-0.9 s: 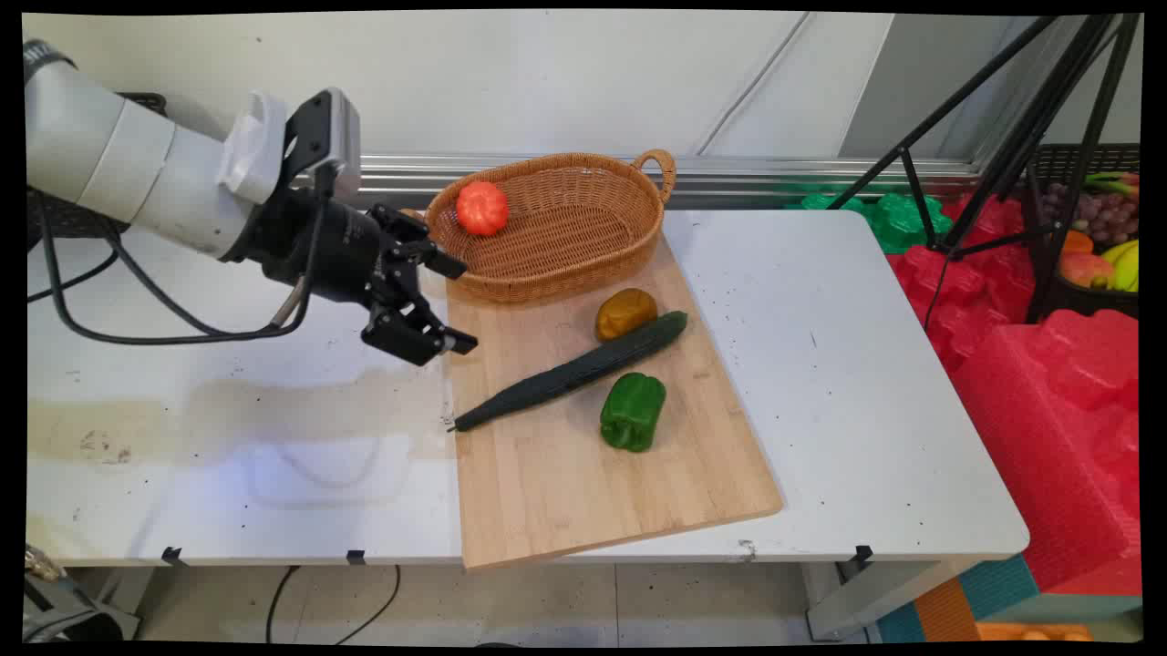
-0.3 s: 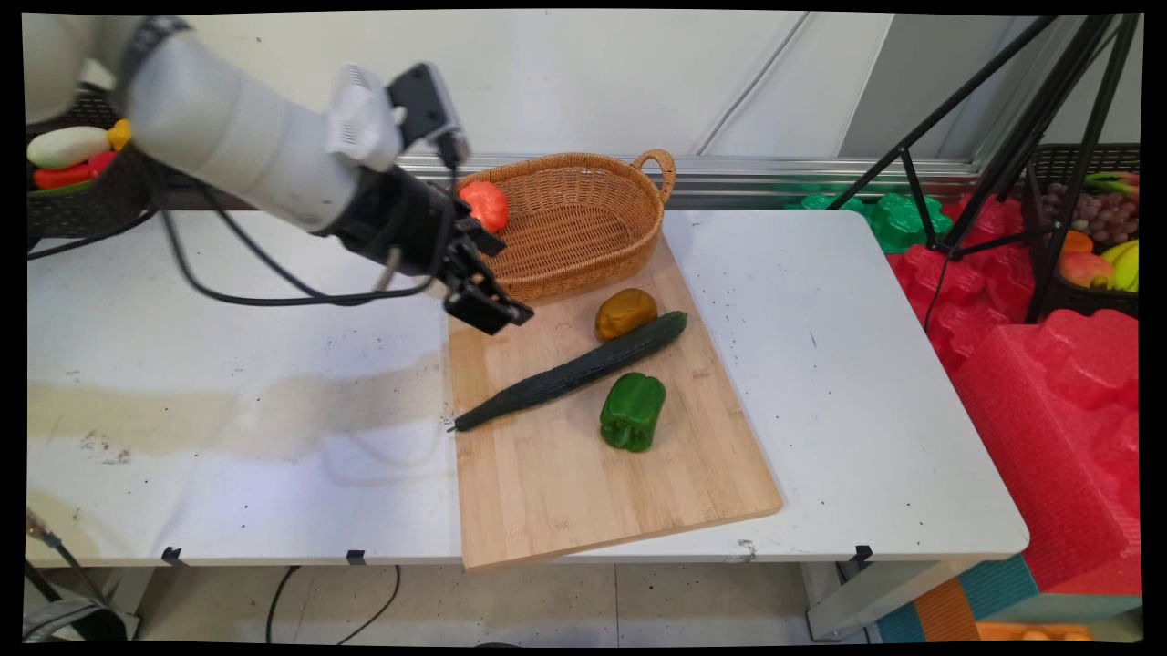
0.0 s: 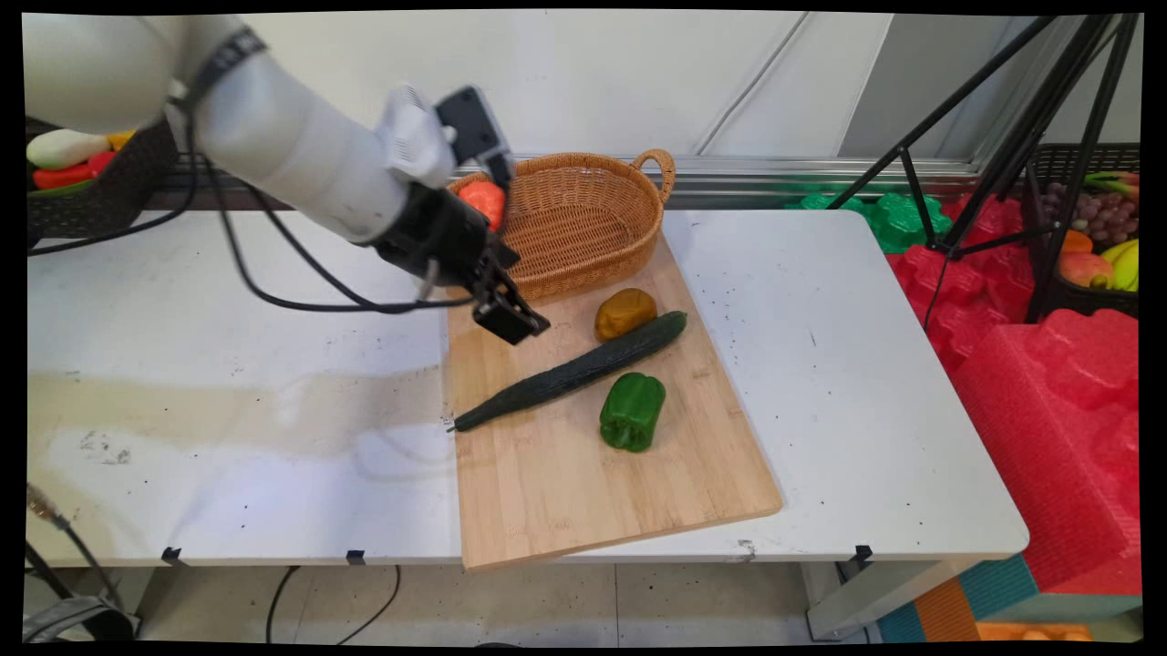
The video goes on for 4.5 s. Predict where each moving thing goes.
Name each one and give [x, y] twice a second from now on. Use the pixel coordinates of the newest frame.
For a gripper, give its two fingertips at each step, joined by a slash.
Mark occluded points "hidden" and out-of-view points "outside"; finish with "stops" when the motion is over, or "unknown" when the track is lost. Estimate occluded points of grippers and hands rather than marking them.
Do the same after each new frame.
dark green cucumber: [571, 374] [571, 374] [571, 374] [571, 374] [567, 372] [572, 328] [563, 232] [523, 183] [496, 194] [483, 206]
black robot gripper: [543, 326]/[514, 259] [547, 363]/[525, 300] [555, 395]/[536, 334] [559, 406]/[544, 354] [551, 395]/[542, 368] [546, 354]/[537, 327] [537, 260]/[527, 235] [502, 209]/[491, 186] [489, 212]/[476, 189] [485, 220]/[470, 197]

